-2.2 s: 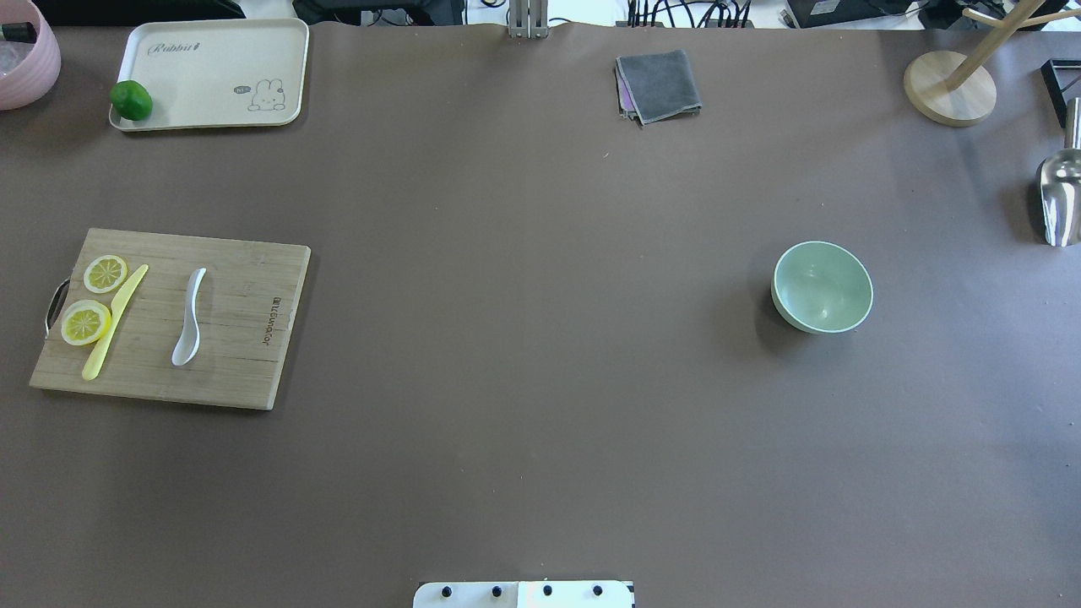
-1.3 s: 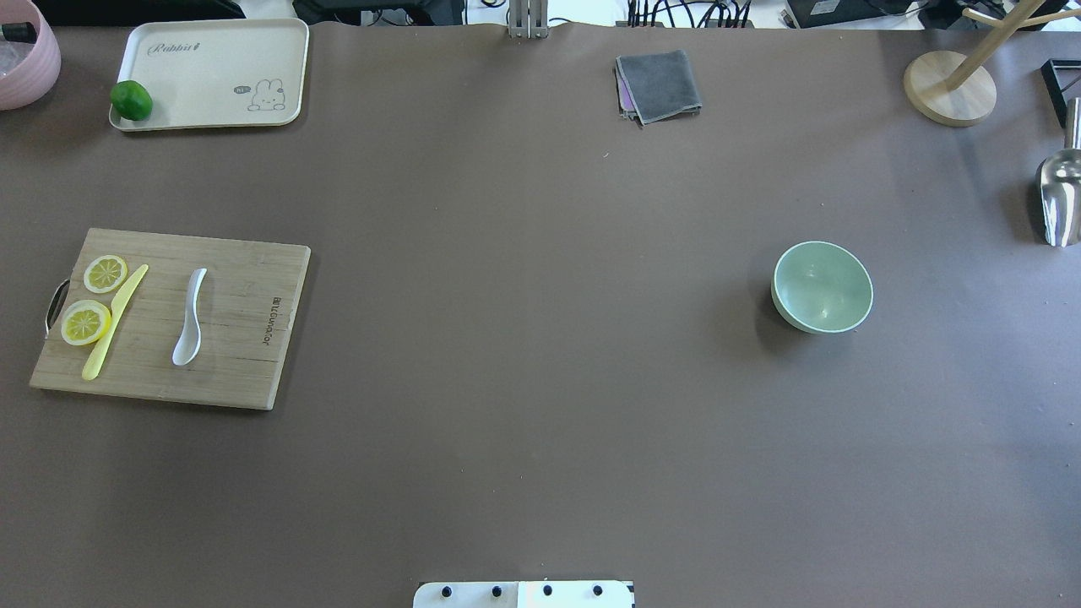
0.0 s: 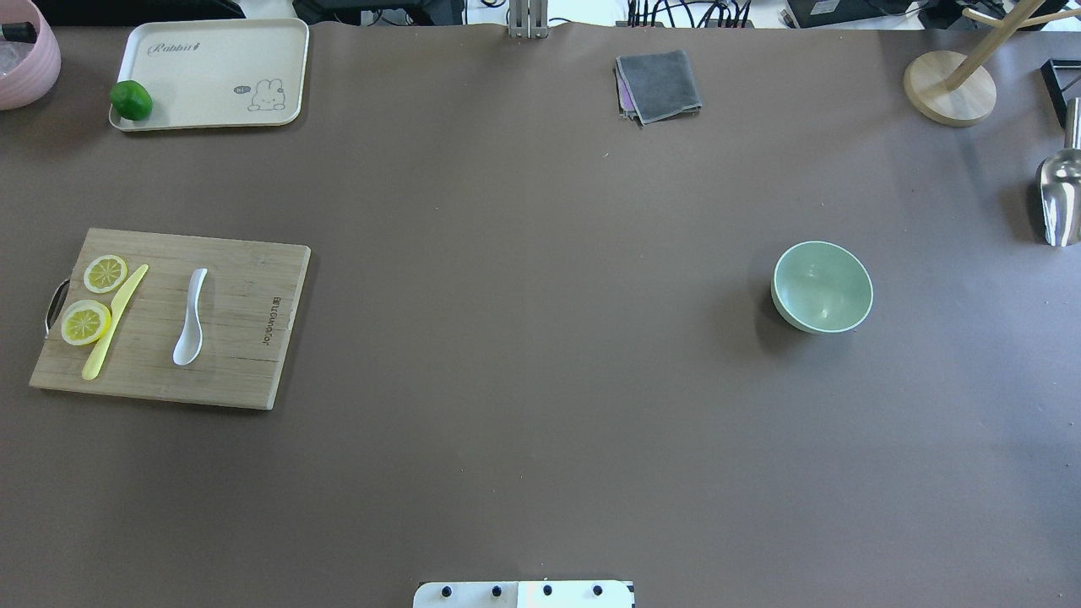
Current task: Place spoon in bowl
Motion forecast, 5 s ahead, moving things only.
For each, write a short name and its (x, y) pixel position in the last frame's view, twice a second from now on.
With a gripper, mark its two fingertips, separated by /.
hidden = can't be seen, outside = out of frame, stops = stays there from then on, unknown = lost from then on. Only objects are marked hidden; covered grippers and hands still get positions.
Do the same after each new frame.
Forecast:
light green bowl: (823, 287) (823, 287) (823, 287) (823, 287) (823, 287) (823, 287) (823, 287) (812, 283) (739, 264) (618, 259) (553, 288)
robot's left gripper: outside outside outside (29, 201)/(90, 206) (137, 221)/(195, 225) (160, 240)/(218, 241) (156, 245)/(216, 246) (161, 258)/(221, 256) (156, 287)/(211, 285) (177, 298)/(211, 297) (213, 286)/(223, 286)
robot's right gripper: outside outside outside (1023, 250)/(1079, 241) (912, 253)/(968, 247) (863, 272)/(915, 266) (845, 285)/(891, 279) (855, 287)/(861, 287) (788, 258)/(790, 258) (656, 267)/(659, 267) (583, 308)/(586, 309)

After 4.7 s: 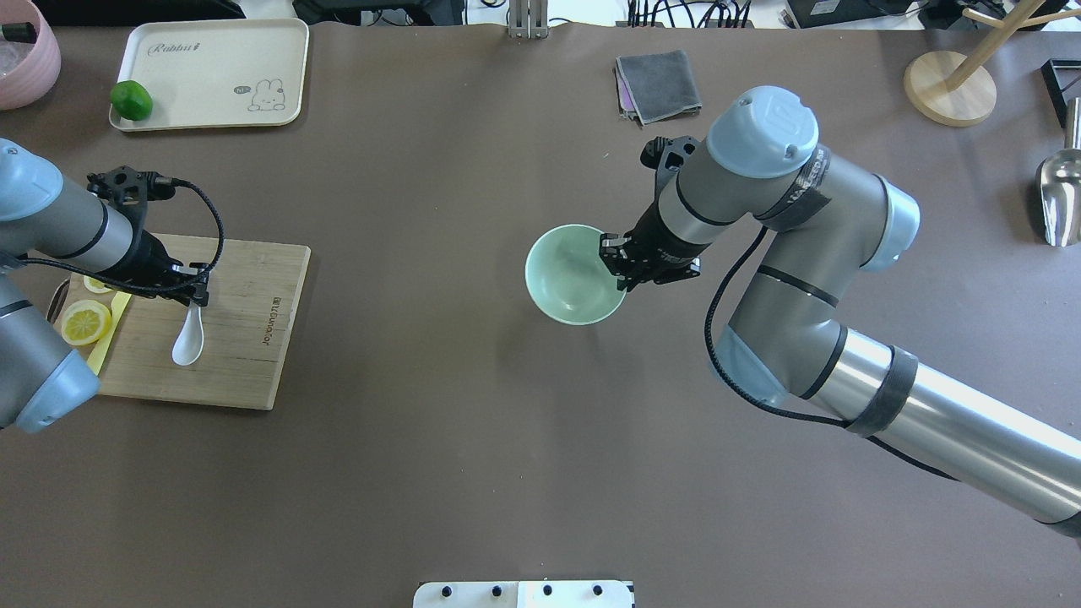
white ceramic spoon: (193, 321) (214, 310) (396, 299) (502, 301) (507, 308) stops
light green bowl: (574, 274) (537, 299) (510, 327) stops
robot's left gripper: (186, 297)/(208, 297) (257, 270)/(267, 270) (420, 269)/(431, 267) (491, 273)/(508, 271) (375, 246)/(429, 245) (162, 178)/(220, 194) outside/(29, 183) outside outside outside outside
robot's right gripper: (619, 286)/(622, 286) (565, 325)/(568, 326) (566, 326)/(585, 329) (722, 257)/(776, 266) (847, 206)/(901, 215) (994, 181)/(1045, 179) outside outside outside outside outside

